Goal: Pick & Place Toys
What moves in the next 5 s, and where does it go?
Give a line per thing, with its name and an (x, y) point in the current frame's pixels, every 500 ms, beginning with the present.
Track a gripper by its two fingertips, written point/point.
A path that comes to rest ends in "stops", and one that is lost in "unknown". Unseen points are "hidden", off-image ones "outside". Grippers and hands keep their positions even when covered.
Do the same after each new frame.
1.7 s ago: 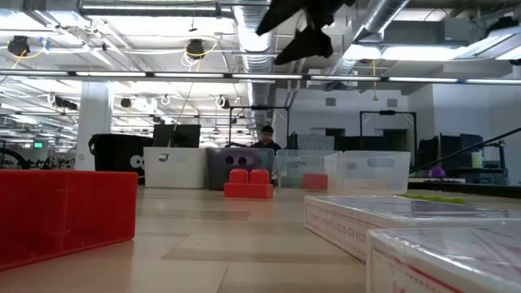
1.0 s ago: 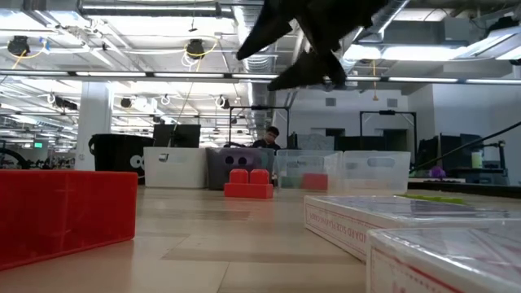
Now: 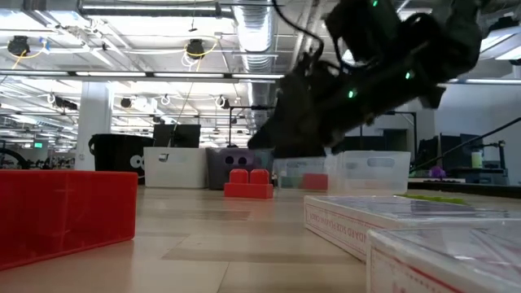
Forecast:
small red toy block: (248, 185) (250, 168) (252, 151) (254, 133) (275, 104) (284, 77) (252, 65) hidden hidden hidden hidden
robot's left gripper: outside outside outside outside outside outside outside (182, 2)/outside outside outside outside
robot's right gripper: (250, 146)/(271, 155) (241, 180)/(261, 180) (246, 196)/(260, 193) (256, 141)/(263, 144) (302, 86)/(310, 88) (282, 72)/(290, 78) (238, 55)/(244, 64) outside outside outside outside

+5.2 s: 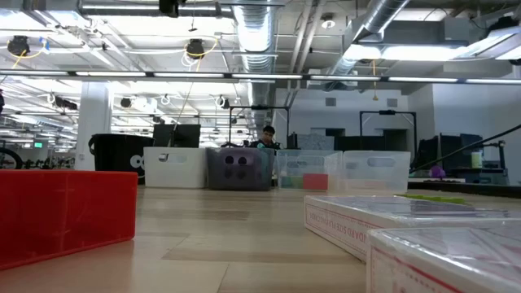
small red toy block: hidden hidden hidden hidden (208, 14) (198, 60) (181, 137) hidden hidden hidden hidden
robot's left gripper: outside outside outside outside outside (194, 65)/(204, 55) (183, 74)/(196, 64) (192, 72)/(206, 54) outside outside outside

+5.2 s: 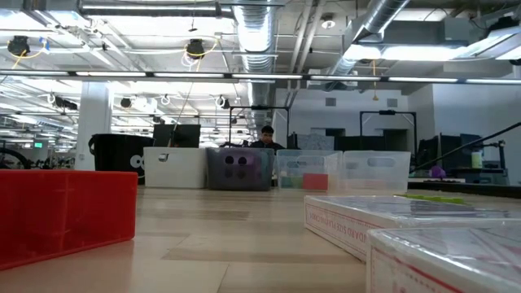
long red toy block: (65, 215) (65, 215) (66, 215) (66, 216) (67, 216) (80, 212) (93, 207) (133, 189) (276, 119) (418, 48) (502, 102)
robot's left gripper: outside outside outside outside outside outside outside/(39, 183) (45, 206)/(133, 134) (300, 52)/outside (424, 12)/outside outside

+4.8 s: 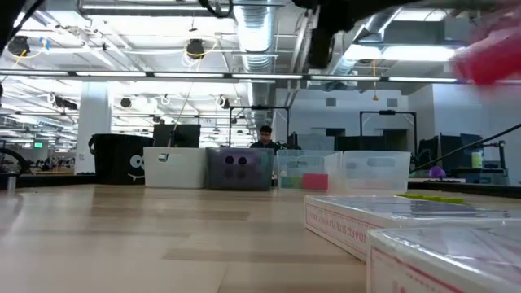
long red toy block: (493, 54) (515, 174) hidden hidden hidden hidden (519, 186) (509, 182) (499, 188) (494, 194) (494, 194)
robot's right gripper: outside outside outside outside outside outside outside outside outside (501, 132)/(500, 132) (516, 135)/(480, 132)

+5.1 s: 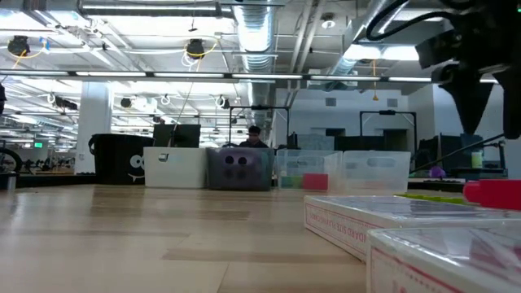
long red toy block: (494, 194) (494, 194) (494, 194) (494, 194) (493, 193) (490, 193) (478, 182) (369, 88) (269, 23) hidden hidden
robot's right gripper: (513, 139)/(470, 135) outside/(467, 147) outside/(455, 153) outside/(470, 165) outside/(461, 177) outside/(484, 200) (511, 201)/(472, 198) (367, 101)/(364, 109) (257, 14)/(273, 36) outside outside

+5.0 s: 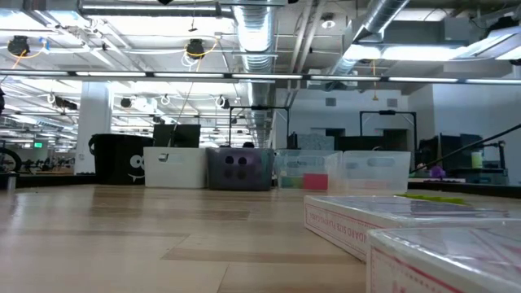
long red toy block: hidden hidden hidden hidden hidden hidden hidden hidden (194, 32) (193, 85) (193, 138)
robot's left gripper: outside outside outside outside outside outside outside outside (202, 35)/(215, 24) (194, 85)/(208, 83) (196, 116)/(213, 112)
robot's right gripper: outside outside outside outside outside outside outside outside outside outside (332, 8)/(353, 55)

